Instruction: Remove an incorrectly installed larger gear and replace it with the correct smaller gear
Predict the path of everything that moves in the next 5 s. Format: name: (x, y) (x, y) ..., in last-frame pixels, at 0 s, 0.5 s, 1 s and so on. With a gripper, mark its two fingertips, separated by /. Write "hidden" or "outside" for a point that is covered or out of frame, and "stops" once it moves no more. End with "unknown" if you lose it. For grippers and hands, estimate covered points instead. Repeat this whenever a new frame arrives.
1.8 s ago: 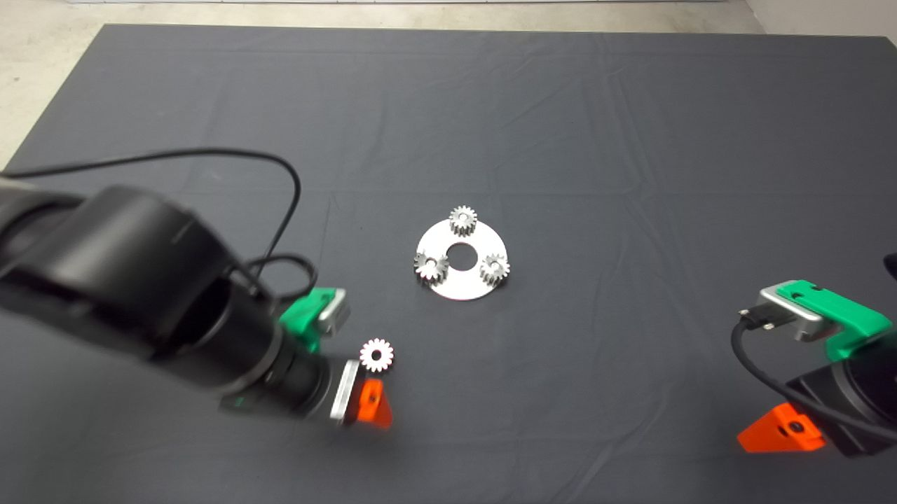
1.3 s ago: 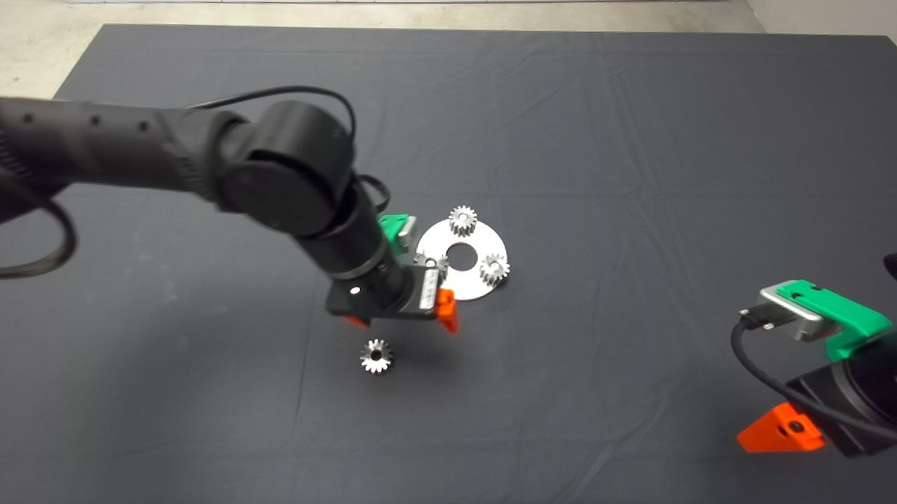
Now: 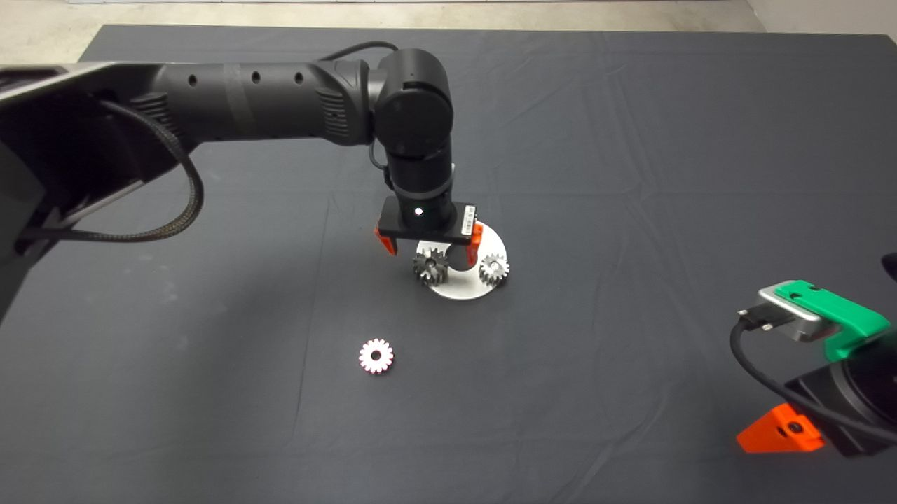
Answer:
robot's left gripper: (405, 256)/(470, 261) (395, 248)/(458, 253) (400, 265)/(462, 271) (400, 264)/(460, 270) (400, 268)/(460, 274) (402, 264)/(455, 270) (405, 264)/(453, 270) (407, 265)/(451, 270) (413, 266)/(454, 271) (419, 267)/(457, 272) (421, 267)/(453, 272)

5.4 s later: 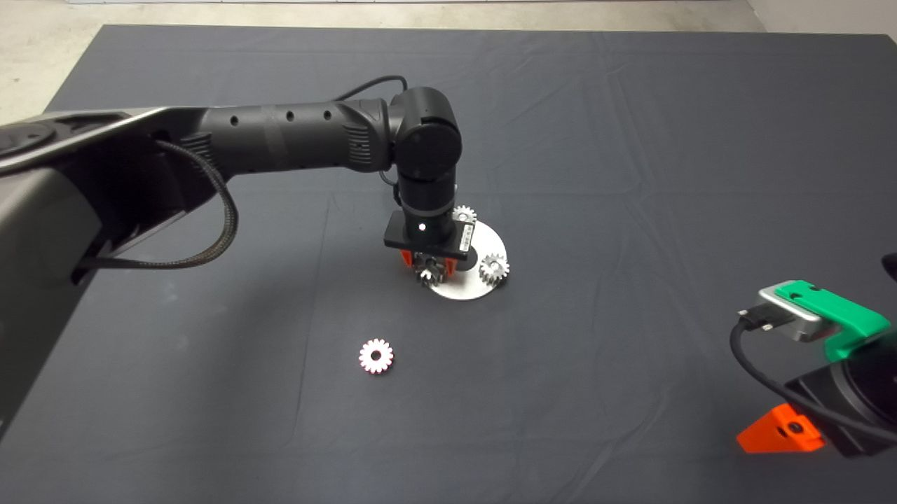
larger silver gear: (432, 266) (432, 266) (432, 266) (431, 265) (428, 251) (404, 250) (376, 257) (362, 261) (363, 270) (364, 279) (365, 280)
robot's left gripper: (421, 268)/(450, 272) (422, 268)/(449, 271) (423, 268)/(448, 271) (423, 267)/(448, 271) (420, 249)/(445, 252) (403, 251)/(429, 254) (377, 263)/(403, 266) (353, 262)/(379, 264) (355, 277)/(381, 279) stops

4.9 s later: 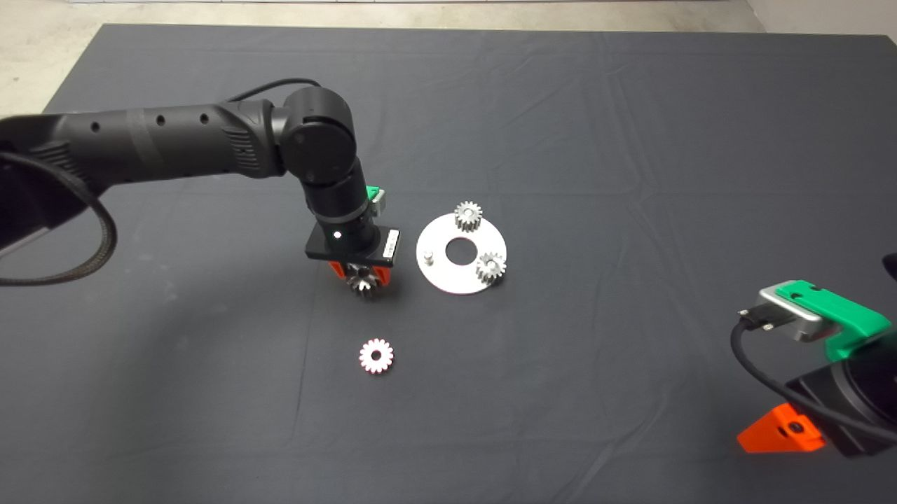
robot's left gripper: (355, 278)/(382, 280) (354, 280)/(385, 282) (342, 286)/(379, 289) (302, 321)/(350, 320) (325, 333)/(380, 322) (338, 338)/(392, 327) (344, 350)/(400, 344) (337, 368)/(394, 365) (342, 380)/(398, 378) (348, 386)/(403, 384) (355, 374)/(408, 372)

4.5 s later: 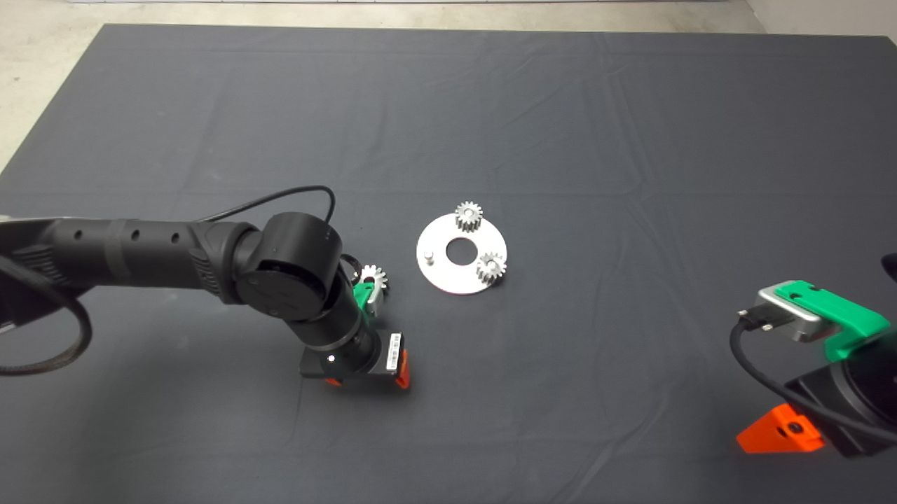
robot's left gripper: (348, 386)/(403, 384) (357, 372)/(409, 371) (364, 363)/(415, 362) (367, 359)/(412, 358) (369, 357)/(407, 355) (368, 356)/(402, 356) (367, 357)/(398, 356) (363, 357)/(394, 356) (365, 361)/(393, 361) (367, 361)/(391, 361) (374, 362)/(397, 363)

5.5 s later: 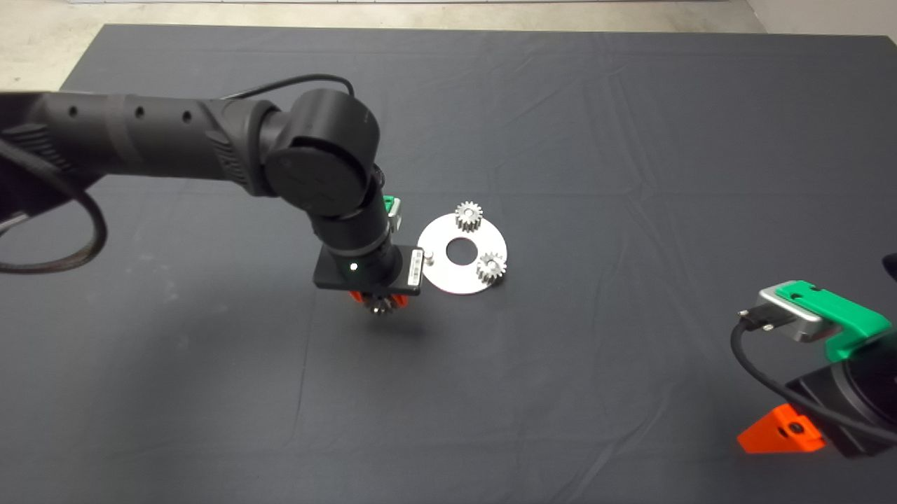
smaller silver gear: (380, 300) (431, 265) (426, 252) (423, 245) (424, 244) (426, 245) (426, 245) (425, 248) (425, 250) stops
robot's left gripper: (373, 307)/(398, 308) (420, 273)/(444, 273) (418, 254)/(440, 254) (411, 243)/(433, 243) (419, 245)/(440, 245) (419, 247)/(441, 247) (419, 246)/(441, 247) (418, 249)/(439, 250) (418, 259)/(439, 260) stops

